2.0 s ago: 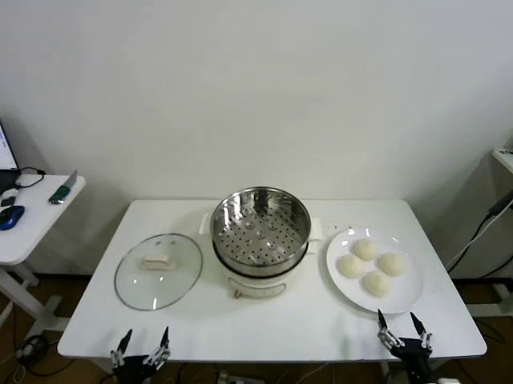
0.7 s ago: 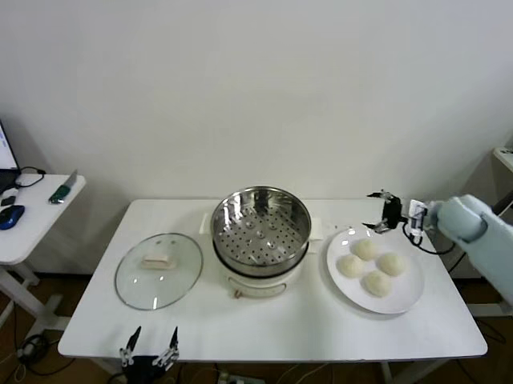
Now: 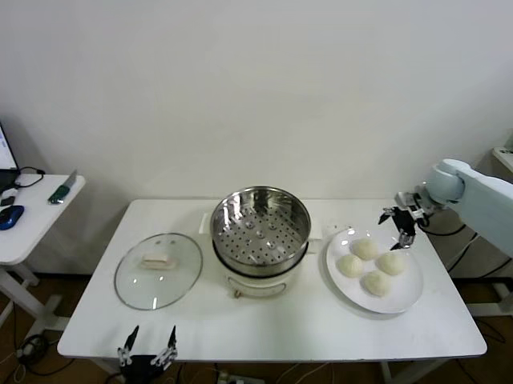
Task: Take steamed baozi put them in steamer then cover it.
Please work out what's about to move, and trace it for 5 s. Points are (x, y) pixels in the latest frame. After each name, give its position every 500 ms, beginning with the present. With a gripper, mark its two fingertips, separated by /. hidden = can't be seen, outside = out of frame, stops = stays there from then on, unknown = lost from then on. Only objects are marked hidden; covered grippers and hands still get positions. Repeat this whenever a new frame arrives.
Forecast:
white baozi: (366, 250) (366, 250) (365, 249) (362, 245) (349, 224) (337, 204) (318, 189) (274, 200) (262, 209) (262, 212) (263, 213)
robot's left gripper: (138, 324)/(173, 323) (139, 325)/(175, 325) (144, 325)/(179, 326) (145, 324)/(180, 325) (149, 324)/(184, 326) (149, 324)/(185, 325) (149, 321)/(184, 323) (145, 320)/(181, 321) stops
robot's right gripper: (379, 226)/(390, 251) (371, 230)/(380, 254) (369, 235)/(377, 258) (367, 238)/(373, 259) (365, 236)/(371, 256) (351, 205)/(362, 224) (299, 181)/(320, 196) (260, 197)/(283, 205) (255, 202)/(277, 211) (253, 205)/(278, 215) (266, 186)/(292, 199)

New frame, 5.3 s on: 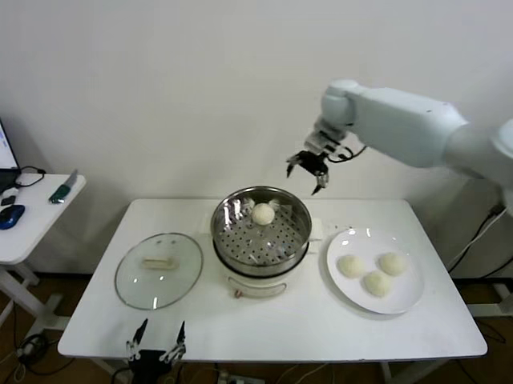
white baozi: (350, 266) (350, 266) (350, 266) (350, 266) (350, 265) (347, 258) (340, 222) (308, 196) (258, 202) (239, 220) (238, 225)
robot's left gripper: (147, 317)/(182, 319) (143, 313)/(179, 315) (130, 309)/(166, 309) (130, 312)/(166, 312) (130, 313)/(166, 313) (131, 313)/(167, 313) (133, 313)/(169, 313) (133, 312)/(169, 312) (130, 311)/(166, 311) stops
robot's right gripper: (305, 179)/(327, 200) (356, 213)/(367, 240) (359, 239)/(365, 265) (354, 252)/(360, 278) (352, 255)/(358, 280) (349, 254)/(355, 276) (345, 216)/(352, 239) (300, 177)/(307, 201) (248, 197)/(256, 220) (235, 215)/(243, 237) (237, 218)/(245, 241)

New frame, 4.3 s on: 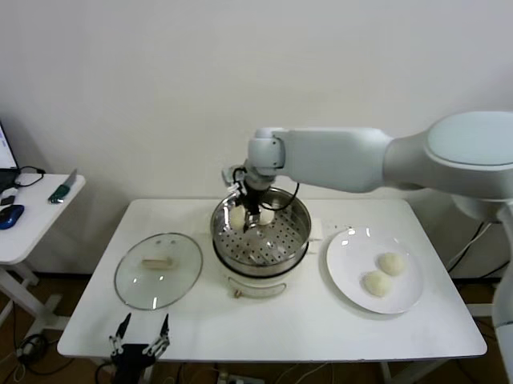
white baozi: (240, 218) (239, 223) (238, 228) stops
white baozi: (378, 283) (378, 283) (378, 283) (378, 283) (378, 283) (378, 283) (378, 283) (378, 283) (378, 282) (379, 282) (353, 251)
robot's right gripper: (238, 210)/(246, 233) (238, 218)/(245, 240) (240, 214)/(249, 239) (273, 190)/(283, 216) (347, 210)/(357, 237) (381, 245)/(391, 273) (383, 263)/(394, 291) (380, 271)/(390, 299) (377, 270)/(386, 296) (379, 274)/(387, 295) (370, 240)/(383, 260)

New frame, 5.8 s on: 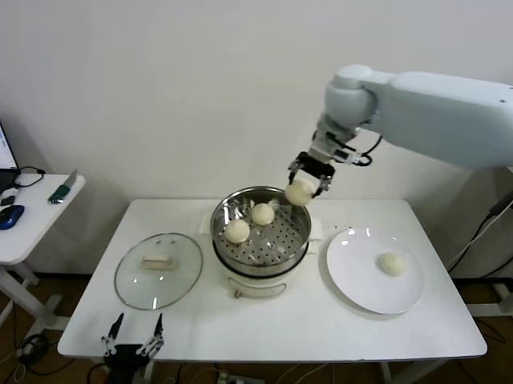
white baozi: (300, 191) (265, 226) (263, 252) stops
white baozi: (391, 264) (391, 264) (391, 264) (391, 264) (391, 264) (391, 264) (391, 264) (391, 264) (391, 264) (391, 262) (384, 250)
robot's right gripper: (287, 187)/(310, 200) (257, 224)/(282, 230) (256, 248)/(279, 253) (249, 249)/(279, 255) (273, 215)/(302, 229) (348, 205)/(365, 230) (386, 228)/(399, 254) (393, 242)/(405, 268) (390, 249)/(402, 274) (393, 253)/(402, 274) (391, 242)/(400, 262)

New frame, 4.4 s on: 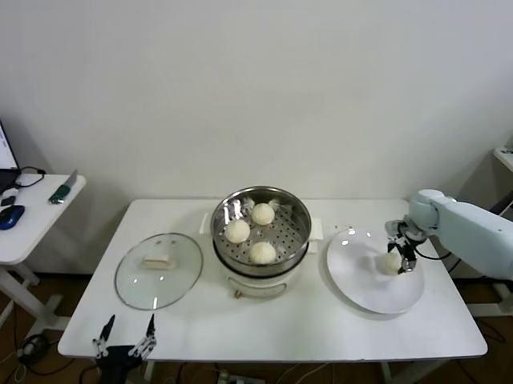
white baozi: (390, 263) (391, 257) (357, 224) (322, 202) (290, 210) (286, 223) (286, 230) stops
robot's left gripper: (113, 314)/(152, 312) (116, 313)/(154, 311) (117, 311)/(155, 310) (117, 310)/(155, 308) (114, 308)/(153, 306) (113, 308)/(151, 306) (112, 307)/(151, 305) (111, 307)/(150, 305) (108, 300)/(147, 300) (103, 289)/(142, 289) (103, 279)/(142, 280)
robot's right gripper: (392, 253)/(402, 274) (392, 247)/(401, 267) (368, 206)/(377, 227) (318, 189)/(326, 211) (289, 200)/(298, 221) (287, 214)/(296, 234) (286, 220)/(297, 240) (283, 213)/(295, 238) (267, 166)/(265, 194) (310, 128)/(291, 151) (372, 149)/(345, 163)

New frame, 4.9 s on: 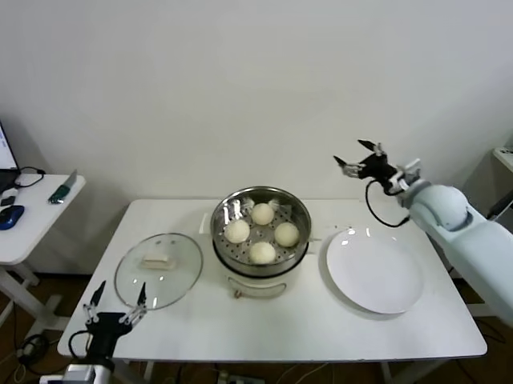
glass lid: (159, 271) (159, 271) (159, 271) (159, 271) (159, 271) (159, 271) (159, 271) (159, 271) (158, 271) (157, 270) (152, 262)
robot's left gripper: (104, 281)/(143, 282) (93, 277)/(134, 279) (87, 273)/(128, 281) (95, 264)/(126, 277) (116, 264)/(135, 279) (132, 260)/(145, 276) (140, 252)/(151, 268) (146, 242)/(156, 258) (148, 243)/(155, 255) (150, 250)/(152, 253) (146, 242)/(147, 244)
robot's right gripper: (362, 143)/(336, 158) (397, 182)/(367, 191) (397, 249)/(368, 252) (387, 292)/(358, 292) (386, 296)/(357, 296) (393, 291)/(362, 290) (399, 288)/(368, 288) (403, 287)/(372, 286) (400, 286)/(369, 285) (397, 285)/(366, 284) (395, 283)/(363, 283)

